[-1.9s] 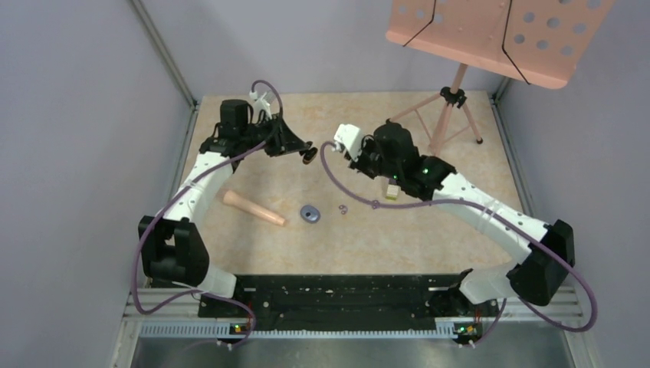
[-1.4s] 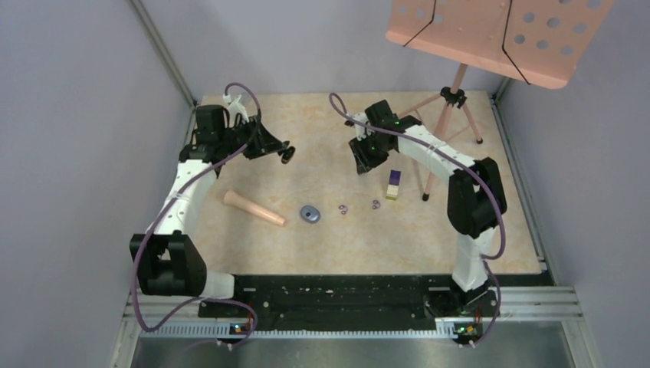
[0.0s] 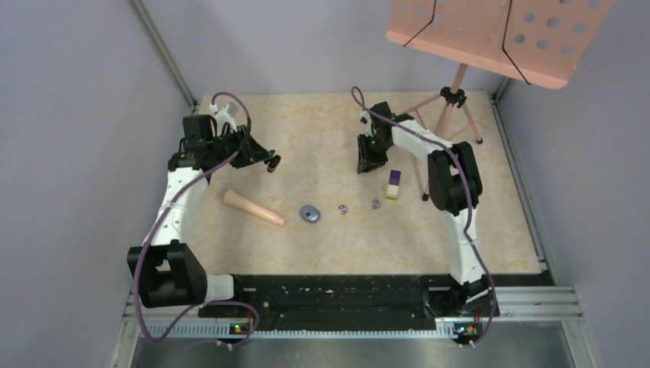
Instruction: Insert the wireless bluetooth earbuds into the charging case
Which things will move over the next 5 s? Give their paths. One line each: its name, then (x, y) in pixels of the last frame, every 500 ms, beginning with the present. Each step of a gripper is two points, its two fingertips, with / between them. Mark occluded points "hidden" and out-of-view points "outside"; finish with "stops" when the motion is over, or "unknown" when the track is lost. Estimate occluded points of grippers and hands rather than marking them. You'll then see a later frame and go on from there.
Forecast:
black charging case: (273, 163) (273, 163) (273, 164) (285, 161) (307, 141) (314, 130) stops
black earbud: (357, 173) (357, 173) (357, 173) (352, 150) (328, 126) (323, 120) hidden hidden hidden hidden hidden
robot's left gripper: (267, 156)/(271, 155) (266, 156)/(271, 155) (266, 157)/(271, 156) (283, 157)/(287, 156) (300, 133)/(305, 132) (306, 124)/(309, 123) stops
robot's right gripper: (359, 171)/(366, 171) (360, 171)/(366, 171) (361, 170)/(363, 170) (358, 143)/(359, 142) (333, 124)/(334, 123) (324, 117)/(325, 116) (322, 118)/(323, 117) (323, 121)/(323, 120) (322, 122)/(323, 121) (323, 125)/(324, 124) (327, 130)/(327, 129)

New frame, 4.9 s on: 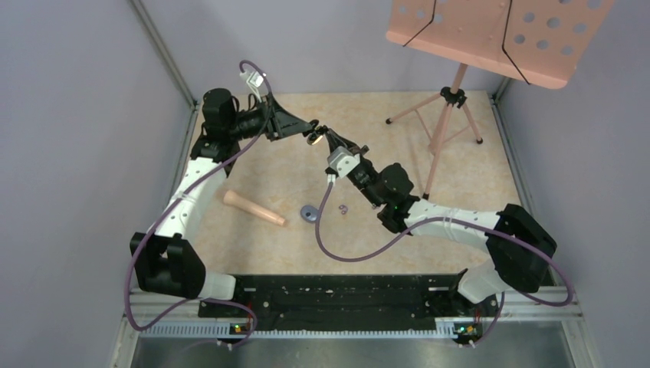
black charging case: (316, 133) (316, 133) (316, 132) (318, 151) (320, 172) stops
robot's left gripper: (309, 126)/(311, 125) (308, 125)/(310, 124) (309, 125)/(311, 124) (314, 144)/(315, 144) (316, 164)/(316, 166) (317, 167)/(317, 168) (316, 167)/(317, 168) (316, 167)/(317, 169) (317, 170)/(318, 170) (319, 169)/(320, 168) (320, 166)/(320, 165)
robot's right gripper: (327, 130)/(327, 130) (324, 131)/(325, 130) (317, 142)/(318, 141) (344, 139)/(353, 121) (337, 176)/(340, 156) (331, 177)/(334, 159) (326, 176)/(330, 160) (328, 180)/(332, 164) (341, 178)/(343, 162) (330, 187)/(328, 171) (326, 186)/(324, 173)

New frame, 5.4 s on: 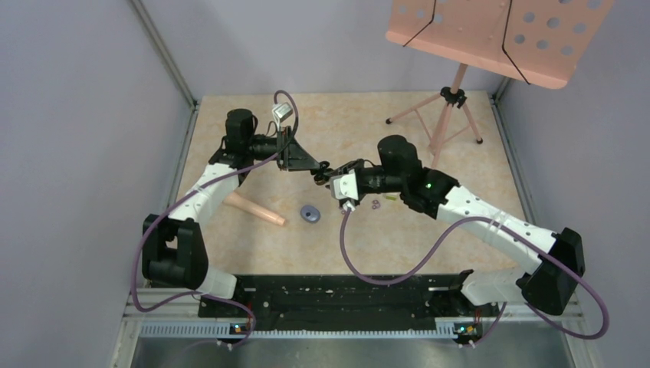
black charging case: (322, 175) (322, 175) (321, 176) (320, 180) (318, 183) (317, 186) (316, 187) (316, 188) (318, 185) (321, 183) (322, 181)
robot's left gripper: (320, 166)/(320, 165) (320, 167)/(320, 165) (319, 167)/(320, 166) (317, 172)/(318, 172) (316, 174)/(317, 175) (316, 177)/(317, 179) stops

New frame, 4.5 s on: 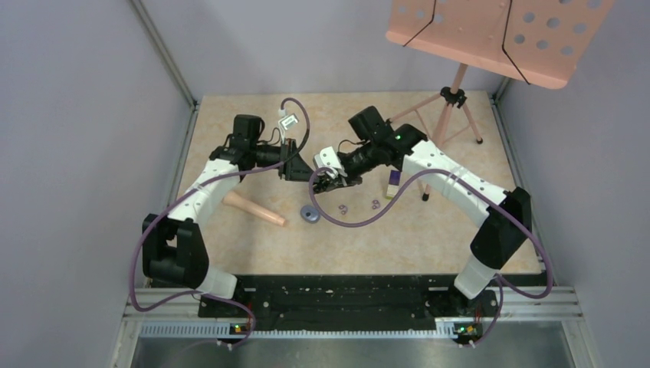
black charging case: (321, 183) (322, 181) (324, 179) (325, 177) (326, 173) (327, 171) (327, 172) (333, 173) (338, 174) (341, 175) hidden
robot's left gripper: (319, 178)/(320, 178) (320, 179)/(320, 180) (321, 179)/(321, 180) (323, 168)/(322, 170) (325, 165)/(325, 167) (325, 163)/(325, 165) (325, 163)/(325, 168) (312, 156)/(320, 167) (273, 185)/(288, 184) (266, 190)/(284, 183) (246, 191)/(259, 175)
robot's right gripper: (325, 190)/(323, 186) (327, 191)/(323, 181) (343, 183)/(341, 162) (336, 189)/(335, 175) (330, 179)/(329, 170) (331, 181)/(330, 175) (330, 179)/(331, 175) (332, 177)/(334, 175) (343, 185)/(346, 185) (357, 164)/(369, 162) (316, 202)/(326, 191)

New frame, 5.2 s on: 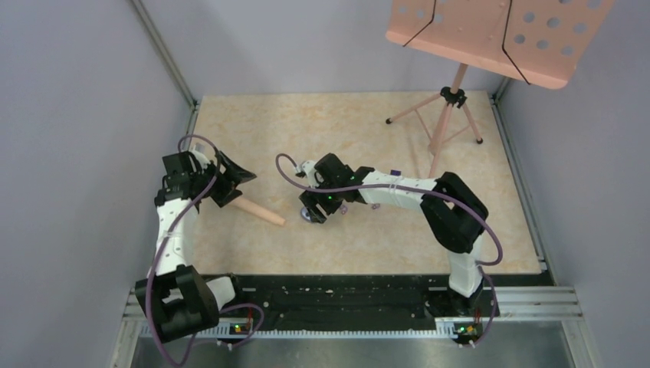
blue-gray oval charging case: (310, 213) (310, 213) (309, 213) (308, 212) hidden (314, 172) (315, 159) (317, 154) (320, 164) (322, 170) (323, 172)
robot's left gripper: (242, 192)/(254, 176) (242, 199)/(254, 181) (243, 202)/(254, 184) (245, 203)/(256, 185) (247, 203)/(257, 185) (278, 185)/(286, 177) (311, 159)/(316, 161) (318, 158)/(320, 159) (319, 167)/(319, 171) (318, 174)/(318, 180) (321, 176)/(321, 182)
robot's right gripper: (312, 220)/(324, 206) (311, 219)/(319, 210) (307, 219)/(317, 207) (304, 213)/(316, 201) (308, 209)/(317, 200) (320, 195)/(324, 182) (319, 166)/(322, 149) (320, 163)/(323, 147) (332, 166)/(339, 143) (327, 179)/(330, 158) (320, 168)/(325, 156)

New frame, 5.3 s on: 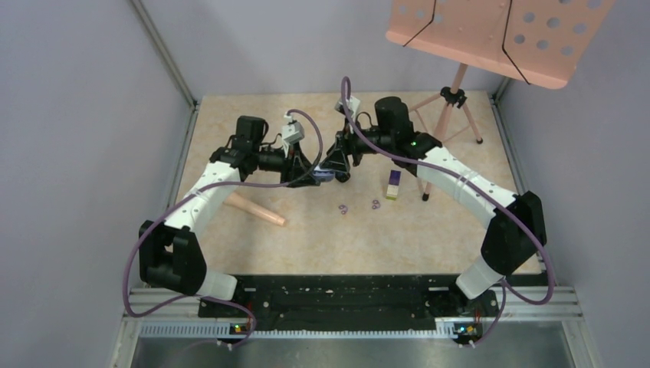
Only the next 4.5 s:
robot's left gripper: (320, 176)/(321, 182) (322, 179)/(322, 185) (322, 177)/(323, 183) (323, 173)/(324, 178) (323, 171)/(324, 177) (323, 172)/(323, 178) (323, 170)/(324, 175) (323, 170)/(324, 175) (317, 162)/(322, 173) (317, 152)/(320, 167)
robot's right gripper: (321, 164)/(327, 153) (329, 154)/(337, 144) (332, 168)/(337, 154) (331, 173)/(333, 159) (328, 168)/(331, 160) (327, 163)/(328, 158) (327, 160)/(329, 156) (328, 161)/(329, 157) (329, 159)/(331, 155) (331, 166)/(332, 163)

